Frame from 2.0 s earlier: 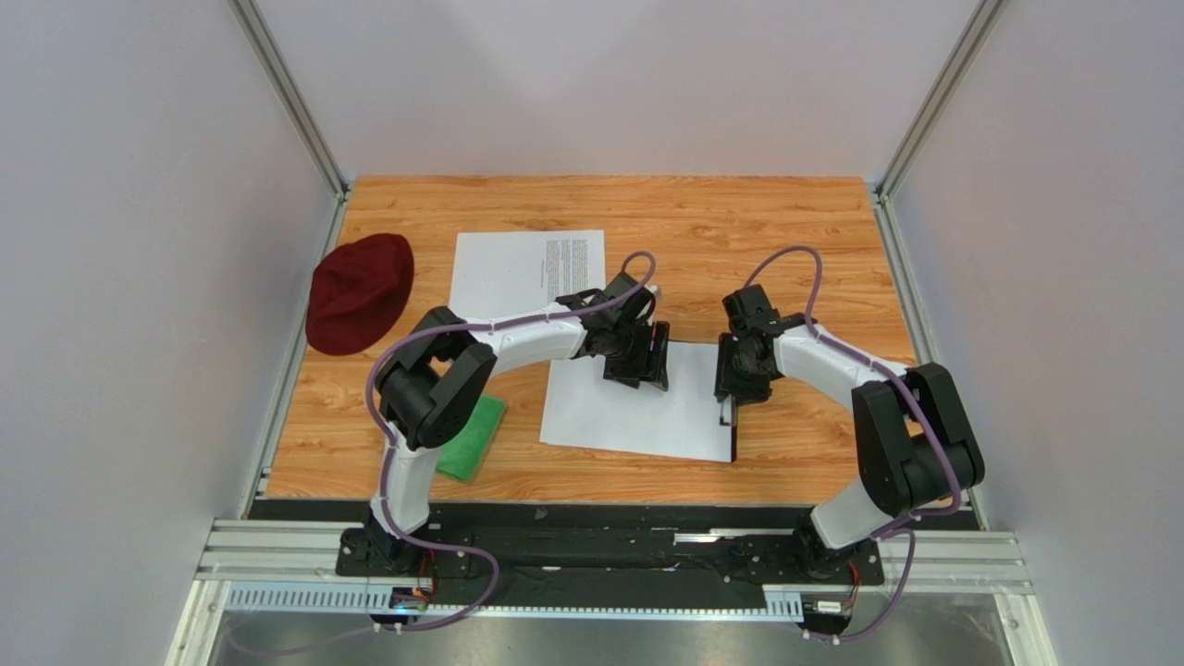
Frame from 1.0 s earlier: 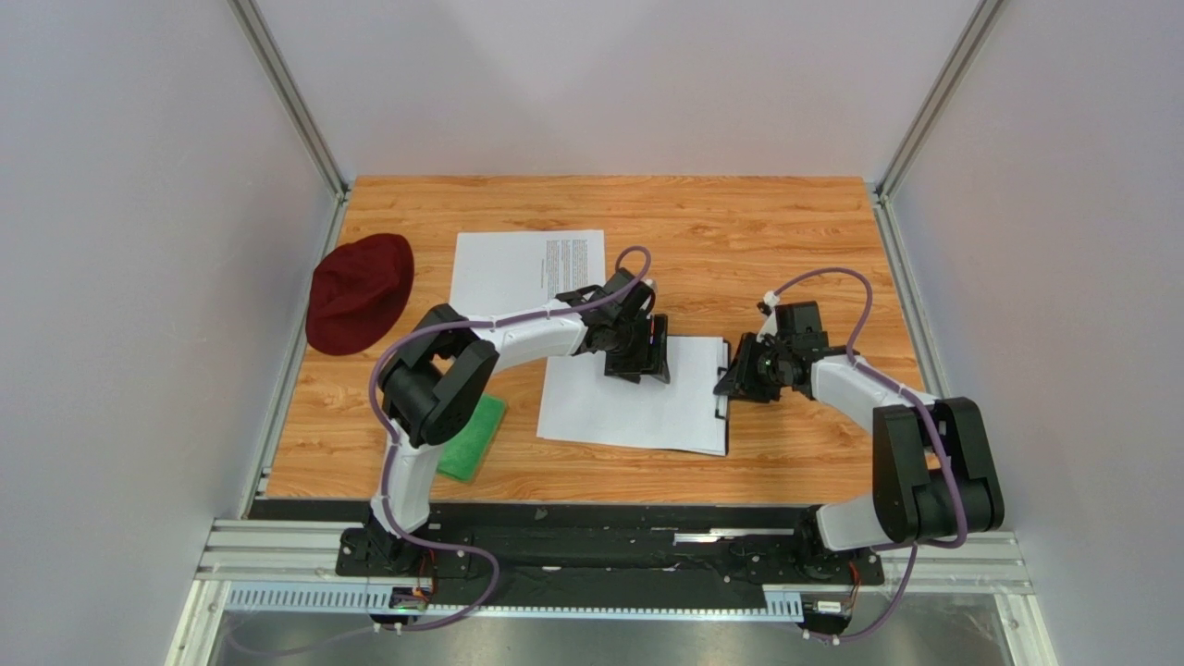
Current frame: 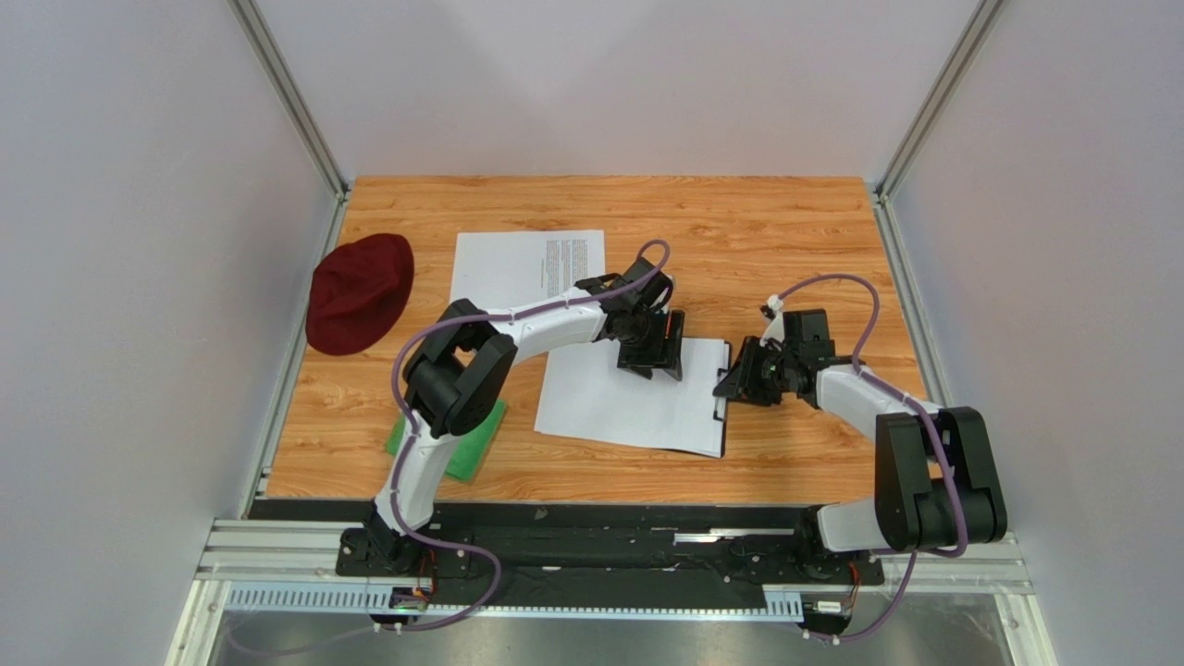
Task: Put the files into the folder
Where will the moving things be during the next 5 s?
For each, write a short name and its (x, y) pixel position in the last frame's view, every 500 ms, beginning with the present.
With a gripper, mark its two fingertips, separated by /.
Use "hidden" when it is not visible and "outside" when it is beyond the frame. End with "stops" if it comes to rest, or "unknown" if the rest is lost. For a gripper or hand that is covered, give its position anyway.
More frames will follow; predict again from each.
blank white sheet: (633, 388) (633, 396) (633, 401) (637, 400) (637, 400) (632, 401) (634, 400) (651, 400) stops
black clipboard folder: (635, 392) (636, 397) (638, 401) (641, 401) (642, 401) (639, 401) (641, 401) (657, 403) stops
robot's left gripper: (652, 377)/(681, 378) (655, 382)/(690, 385) (681, 382)/(708, 382) (688, 383)/(714, 379) (692, 382)/(718, 379) (689, 381)/(717, 377) (683, 376)/(717, 372) (593, 337)/(627, 331) (547, 271)/(575, 259) (549, 287)/(569, 272) (552, 287)/(570, 271)
robot's right gripper: (715, 392)/(723, 395) (716, 396)/(724, 399) (718, 400)/(725, 402) (719, 399)/(726, 402) (719, 400)/(728, 401) (712, 398)/(732, 401) (712, 398)/(731, 401) (723, 369)/(773, 376) (601, 253)/(642, 259) (596, 276)/(624, 280) (574, 280)/(601, 285)

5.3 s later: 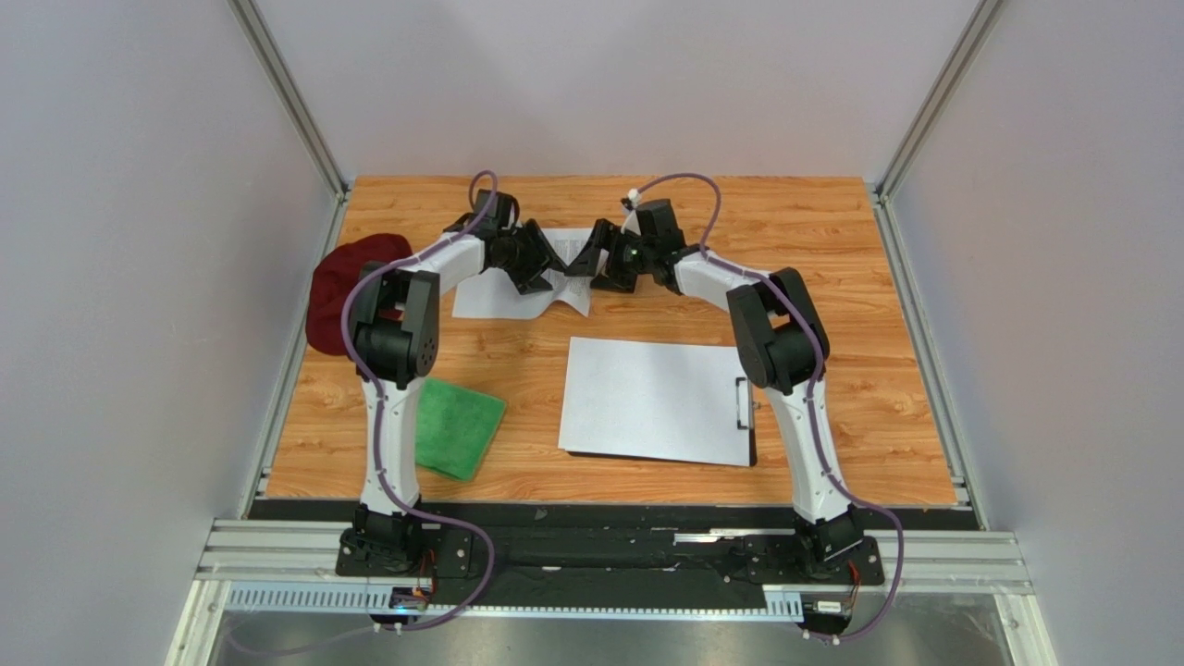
white sheet with printed text: (527, 274) (527, 277) (516, 285) (514, 285) (516, 293) (520, 305) (516, 304) (517, 300) (520, 301) (553, 333) (626, 390)
robot's left gripper: (552, 287)/(570, 271) (553, 291)/(574, 272) (548, 295)/(574, 273) (530, 255)/(557, 234) (531, 297)/(554, 274) (539, 303)/(559, 280) (540, 303)/(560, 280) (542, 304)/(562, 280) (526, 273)/(551, 250) (502, 242)/(535, 226) (574, 320)/(607, 311)
robot's right gripper: (568, 273)/(594, 285) (573, 269)/(594, 289) (580, 274)/(601, 292) (582, 279)/(619, 280) (573, 295)/(612, 288) (560, 295)/(598, 291) (548, 296)/(579, 298) (550, 292)/(571, 307) (557, 270)/(557, 270) (616, 333)/(616, 333) (686, 395)/(686, 395)

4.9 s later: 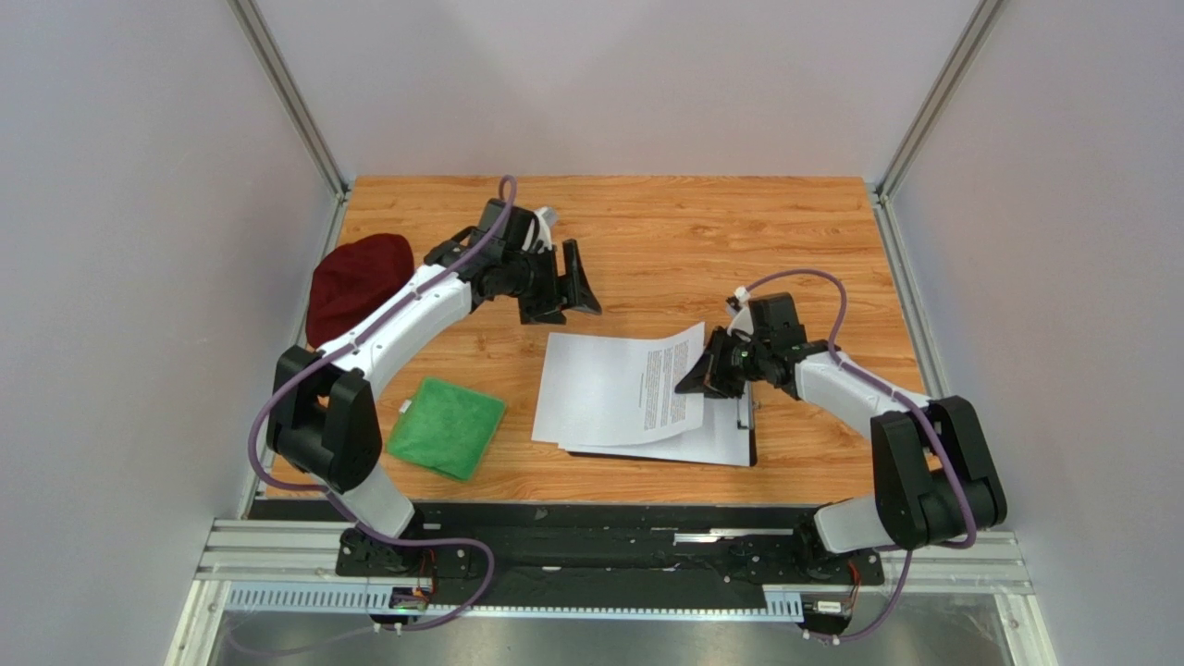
white sheet with printed text: (622, 388) (639, 394) (644, 398) (647, 398) (651, 400) (647, 400) (645, 400) (644, 400) (643, 399) (640, 396) (636, 392)
robot's left gripper: (564, 318)/(597, 308) (583, 324)/(616, 316) (592, 334)/(624, 326) (605, 341)/(637, 333) (637, 359)/(667, 352) (641, 360)/(670, 352) (641, 359)/(670, 352) (639, 363)/(668, 356) (625, 370)/(658, 364) (545, 373)/(587, 369) (536, 386)/(576, 382)
robot's right gripper: (677, 387)/(677, 388) (700, 397)/(700, 397) (704, 409)/(704, 409) (700, 396)/(724, 405) (744, 390)/(766, 396) (738, 398)/(761, 402) (735, 395)/(752, 398) (730, 400)/(744, 401) (730, 400)/(741, 400) (725, 397)/(736, 398) (722, 393)/(733, 394)

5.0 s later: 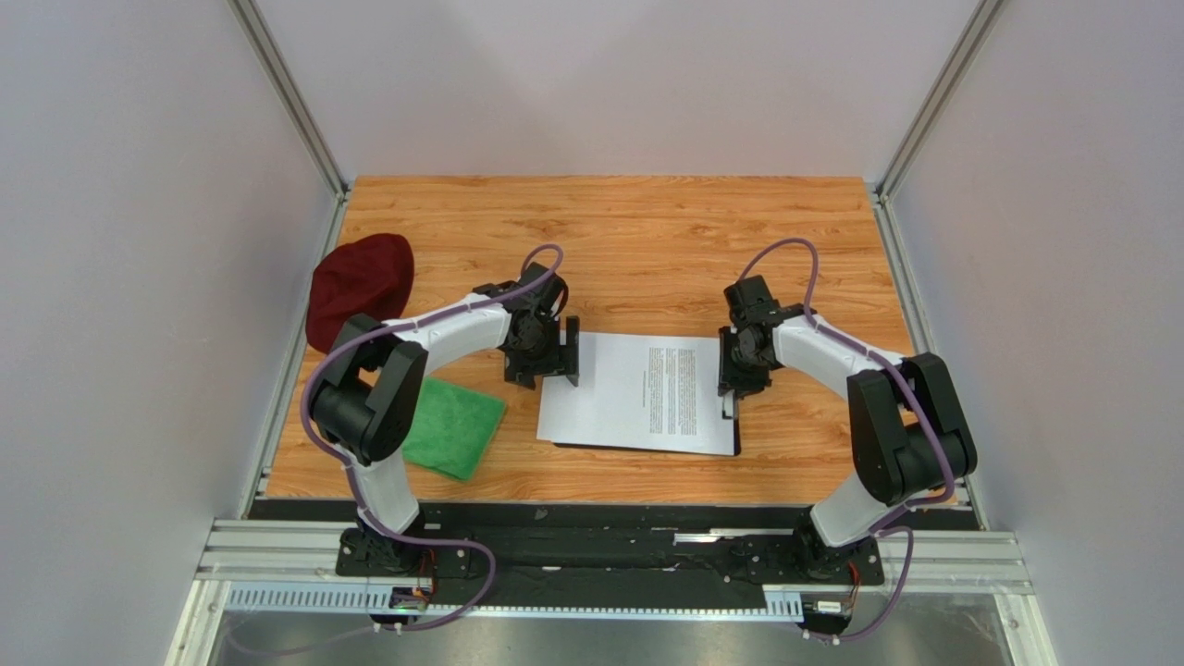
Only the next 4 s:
white sheet with printed text: (636, 392) (629, 383) (627, 381) (629, 381) (638, 379) (646, 364) (673, 333) (670, 302) (670, 302)
black clipboard folder: (646, 394) (635, 385) (631, 385) (633, 385) (642, 381) (650, 366) (677, 333) (673, 303) (673, 303)
robot's left gripper: (536, 386)/(576, 382) (540, 384)/(575, 380) (540, 378)/(574, 375) (545, 379)/(582, 375) (556, 376)/(599, 373) (530, 342)/(576, 340) (534, 353)/(579, 351) (527, 348)/(573, 346) (520, 329)/(565, 328)
robot's right gripper: (722, 393)/(733, 394) (712, 384)/(721, 386) (707, 382)/(716, 385) (708, 383)/(718, 385) (718, 382)/(731, 385) (725, 359)/(740, 360) (734, 298)/(746, 288) (662, 227)/(677, 196) (669, 206)/(718, 182)

